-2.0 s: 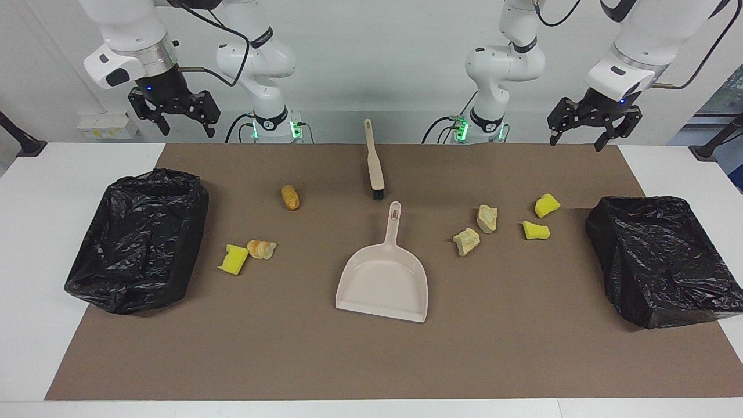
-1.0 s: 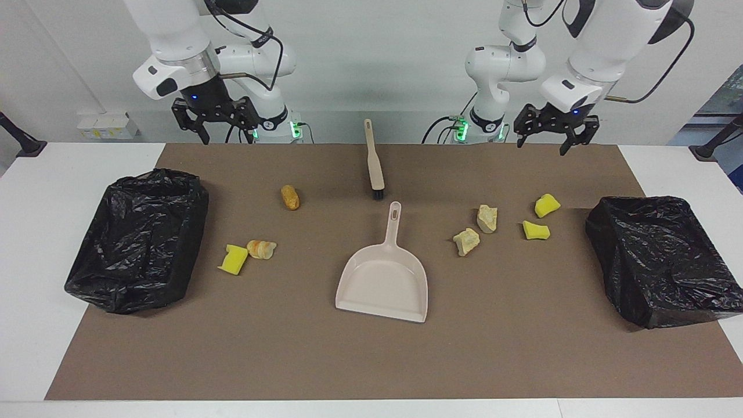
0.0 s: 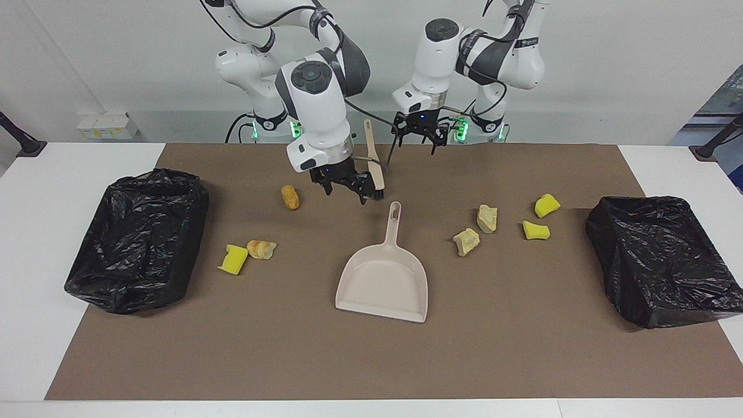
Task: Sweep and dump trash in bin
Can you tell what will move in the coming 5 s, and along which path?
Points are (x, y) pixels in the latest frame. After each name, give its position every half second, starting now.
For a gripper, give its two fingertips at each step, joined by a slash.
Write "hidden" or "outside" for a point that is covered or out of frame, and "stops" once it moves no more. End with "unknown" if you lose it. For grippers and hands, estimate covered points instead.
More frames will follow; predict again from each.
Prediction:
beige dustpan: (383, 276) (383, 276) (383, 276) (383, 276) (383, 276) (383, 276) (380, 276) (368, 274) (373, 273) stops
robot's left gripper: (402, 146)/(431, 154) (370, 134)/(397, 140) (364, 137)/(391, 141) (363, 138)/(390, 142) (360, 143)/(387, 147) (359, 145)/(385, 148) (355, 141)/(381, 144) (357, 144)/(377, 145) (363, 146)/(371, 146) (367, 143)/(374, 143) (376, 136)/(384, 135)
robot's right gripper: (330, 194)/(362, 202) (366, 210)/(395, 221) (377, 217)/(405, 228) (384, 223)/(398, 229) (384, 223)/(398, 229) (379, 221)/(402, 229) (380, 221)/(400, 228) (385, 223)/(395, 226) (383, 221)/(394, 224) (372, 220)/(384, 220) (348, 223)/(359, 219)

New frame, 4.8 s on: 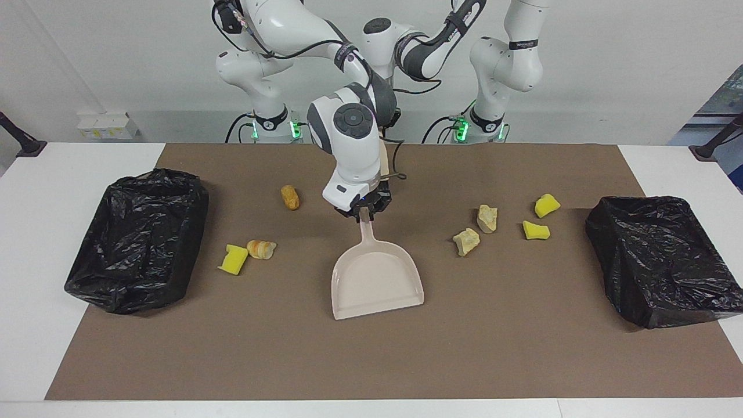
beige dustpan: (375, 274) (374, 264) (373, 258) (373, 254) (375, 250) (375, 250) (379, 243) (378, 228) (375, 221) stops
beige hand brush: (382, 157) (389, 160) (401, 166) (423, 178) (453, 192) (490, 206) (539, 208) (569, 203) (575, 193) (569, 188) (549, 198)
yellow sponge piece: (547, 206) (547, 206) (547, 206) (547, 206) (547, 206) (547, 206) (547, 206) (547, 206) (547, 206) (547, 206) (530, 211)
robot's left gripper: (373, 137)/(381, 137) (378, 137)/(385, 136) (390, 144)/(398, 143) (407, 152)/(415, 151) (440, 165)/(449, 163) (474, 176)/(483, 175) (523, 184)/(531, 182) (555, 183)/(562, 180) (560, 171)/(567, 169) (550, 166)/(557, 164) (536, 177)/(544, 176)
robot's right gripper: (358, 221)/(370, 219) (336, 224)/(346, 217) (325, 228)/(332, 219) (321, 236)/(326, 227) (322, 235)/(326, 226) (321, 235)/(326, 226) (326, 233)/(330, 224) (329, 210)/(333, 201) stops

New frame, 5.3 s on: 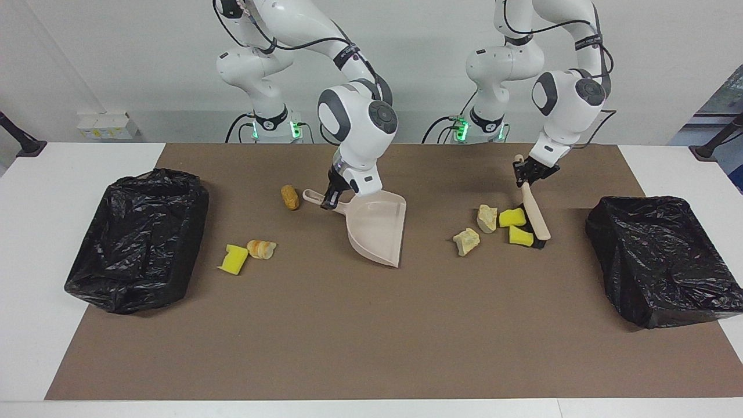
beige dustpan: (371, 223) (357, 226) stops
beige hand brush: (533, 209) (499, 219) (458, 219) (421, 216) (385, 209) (379, 195) (428, 194) (447, 183) (444, 187) (437, 207) (405, 212)
yellow sponge piece: (512, 217) (479, 228) (438, 227) (400, 227) (364, 227) (354, 221) stops
yellow sponge wedge: (520, 237) (486, 247) (446, 245) (418, 240) (423, 231) (434, 239) (435, 239) (435, 239) (435, 239) (431, 239) (398, 239)
pale bread chunk: (488, 218) (466, 213) (444, 204) (434, 200) (433, 200) (433, 200) (433, 200) (433, 200) (429, 201) (417, 207) (394, 207)
pale bread chunk: (467, 242) (459, 243) (428, 249) (398, 251) (370, 244) stops
robot's left gripper: (518, 187)/(526, 186) (485, 199)/(493, 199) (446, 195)/(453, 195) (408, 194)/(416, 194) (373, 185)/(380, 187) (366, 167)/(374, 168) (405, 171)/(412, 169) (418, 166)/(423, 161) (418, 171)/(423, 167) (419, 190)/(426, 187) (394, 193)/(401, 192)
robot's right gripper: (324, 208)/(326, 200) (307, 215)/(309, 206) stops

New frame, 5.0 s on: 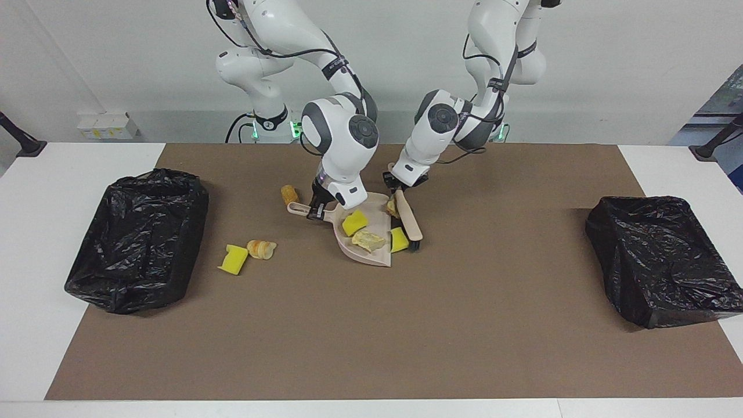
beige dustpan: (358, 226) (358, 226) (359, 228) (360, 229) (356, 228) (348, 229) (326, 236) (288, 248) (214, 247) (135, 246) (119, 244)
beige hand brush: (405, 212) (378, 207) (368, 201) (373, 191) (393, 186) (418, 193) (413, 196) (385, 184) (376, 177) (370, 170) (368, 167)
yellow sponge piece: (355, 222) (350, 221) (350, 222) (351, 224) (347, 223) (338, 225) (315, 229) (279, 236) (220, 234) (156, 232) (141, 230)
yellow sponge wedge: (398, 239) (372, 239) (369, 240) (375, 240) (376, 237) (367, 238) (340, 246) (291, 259) (216, 262) (137, 263) (120, 261)
pale bread chunk: (394, 207) (378, 204) (376, 207) (376, 209) (371, 210) (366, 209) (347, 217) (314, 234) (224, 237) (126, 239) (105, 237)
pale bread chunk: (369, 240) (355, 241) (353, 242) (354, 243) (351, 243) (340, 245) (310, 251) (262, 257) (217, 257) (170, 258) (158, 254)
robot's left gripper: (394, 193)/(401, 192) (360, 181)/(368, 182) (354, 178)/(362, 179) (360, 167)/(368, 167) (377, 155)/(385, 155) (403, 168)/(411, 167) (403, 174)/(411, 173) (374, 160)/(382, 160) (364, 149)/(371, 148) (357, 151)/(364, 150) (358, 147)/(365, 146)
robot's right gripper: (310, 219)/(312, 210) (310, 218)/(312, 209) (310, 219)/(311, 210) (310, 221)/(312, 213) (308, 221)/(311, 212) (296, 221)/(299, 212) (269, 219)/(274, 209) (239, 209)/(250, 202) (192, 187)/(206, 185) (147, 185)/(161, 185) (125, 180)/(139, 180)

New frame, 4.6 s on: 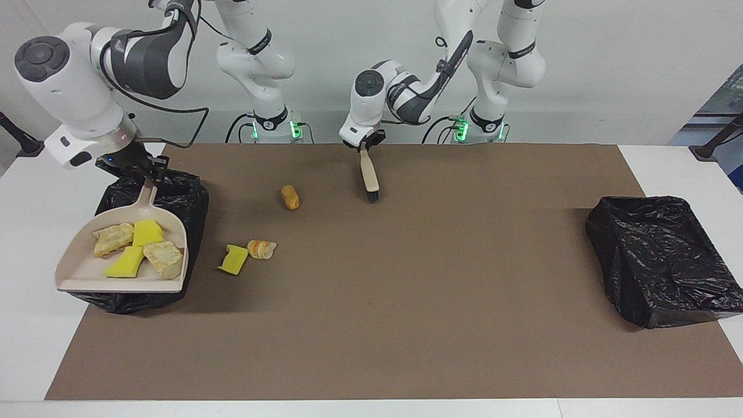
beige dustpan: (124, 246) (118, 244) (112, 242) (114, 242) (114, 241) (115, 236) (123, 223) (112, 218) (99, 212) (126, 218) (157, 239)
yellow sponge piece: (147, 232) (139, 229) (131, 227) (133, 226) (128, 226) (118, 221) (114, 212) (107, 211) (146, 236) hidden hidden
yellow sponge wedge: (125, 264) (119, 261) (113, 258) (115, 258) (117, 256) (124, 248) (137, 232) (136, 232) (162, 250) (161, 252) hidden
pale bread chunk: (113, 239) (104, 237) (95, 235) (98, 236) (95, 238) (92, 240) (101, 235) (102, 235) (145, 260) (149, 269) hidden
pale bread chunk: (164, 258) (157, 254) (150, 250) (153, 248) (154, 243) (152, 228) (152, 207) (145, 206) (174, 219) hidden hidden
robot's left gripper: (357, 151)/(364, 150) (357, 146)/(365, 145) (357, 144)/(364, 144) (356, 144)/(366, 143) (354, 144)/(380, 141) (364, 150)/(391, 147) (366, 151)/(393, 148) (366, 152)/(394, 148) (366, 152)/(394, 148) (373, 155)/(401, 151) (402, 172)/(433, 169)
robot's right gripper: (144, 184)/(158, 185) (124, 180)/(138, 179) (122, 180)/(137, 179) (122, 180)/(136, 179) (113, 179)/(127, 178) (79, 192)/(93, 186) (57, 192)/(68, 183) (30, 189)/(40, 179) (21, 175)/(31, 163) (53, 172)/(66, 163) (120, 185)/(135, 180)

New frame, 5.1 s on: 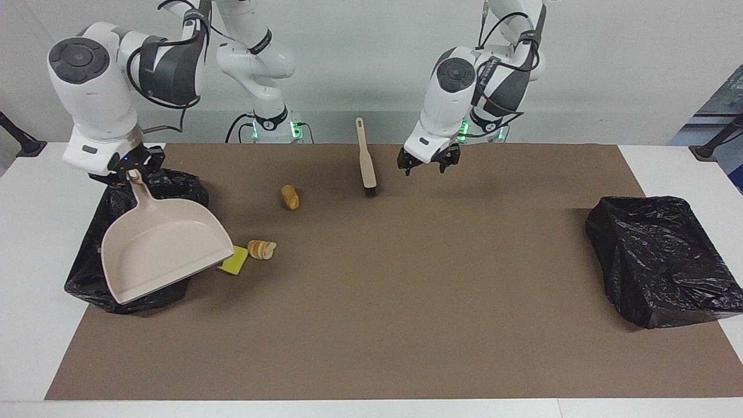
beige dustpan: (161, 243) (228, 258) (293, 275) (334, 279) (360, 281) stops
robot's left gripper: (408, 174)/(440, 172) (456, 186)/(491, 187) (502, 178)/(539, 183) (519, 171)/(557, 177) (518, 169)/(556, 176) (517, 169)/(554, 175) (508, 170)/(544, 177) (500, 175)/(535, 182) (499, 178)/(534, 185) (497, 181)/(531, 188) (464, 198)/(498, 203)
robot's right gripper: (131, 186)/(146, 182) (220, 195)/(234, 194) (301, 216)/(313, 216) (356, 225)/(367, 225) (358, 228)/(369, 229) (358, 228)/(369, 228) (351, 227)/(378, 228) (348, 197)/(380, 197) (347, 156)/(376, 154) (359, 140)/(386, 139) (353, 140)/(377, 140)

